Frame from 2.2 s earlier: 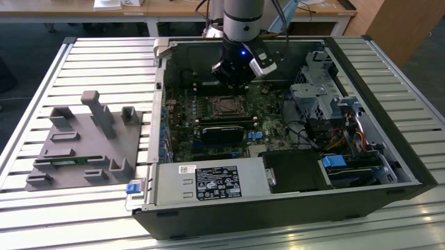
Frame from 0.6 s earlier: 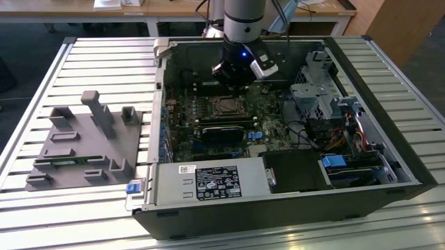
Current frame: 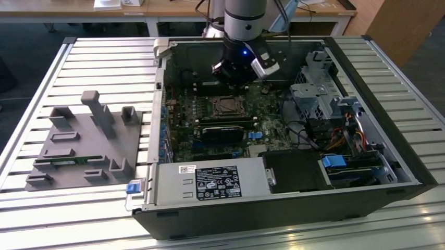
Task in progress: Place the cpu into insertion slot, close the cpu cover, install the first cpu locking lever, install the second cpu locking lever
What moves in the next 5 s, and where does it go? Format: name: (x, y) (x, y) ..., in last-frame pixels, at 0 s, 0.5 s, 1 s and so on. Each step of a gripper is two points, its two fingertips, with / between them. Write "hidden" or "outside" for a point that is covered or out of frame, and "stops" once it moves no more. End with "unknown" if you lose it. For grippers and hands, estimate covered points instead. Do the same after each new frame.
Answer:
gripper: (236, 95)/(235, 95) (237, 100)/(236, 100) (236, 103)/(235, 103) (236, 106)/(235, 106) (236, 109)/(235, 109) (232, 109)/(231, 109) (227, 111)/(226, 111) (226, 113)/(225, 113) (226, 115)/(225, 115) (222, 116)/(221, 116) (219, 116)/(218, 116)

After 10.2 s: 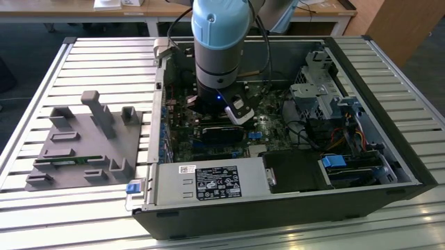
gripper: (214, 117)/(213, 117) (214, 116)/(213, 116) (214, 115)/(213, 115) (214, 115)/(213, 115) (214, 116)/(213, 116) (212, 117)/(211, 117) (211, 117)/(210, 117) (211, 114)/(210, 115) (211, 110)/(210, 110) (211, 107)/(210, 107) (211, 104)/(210, 105)

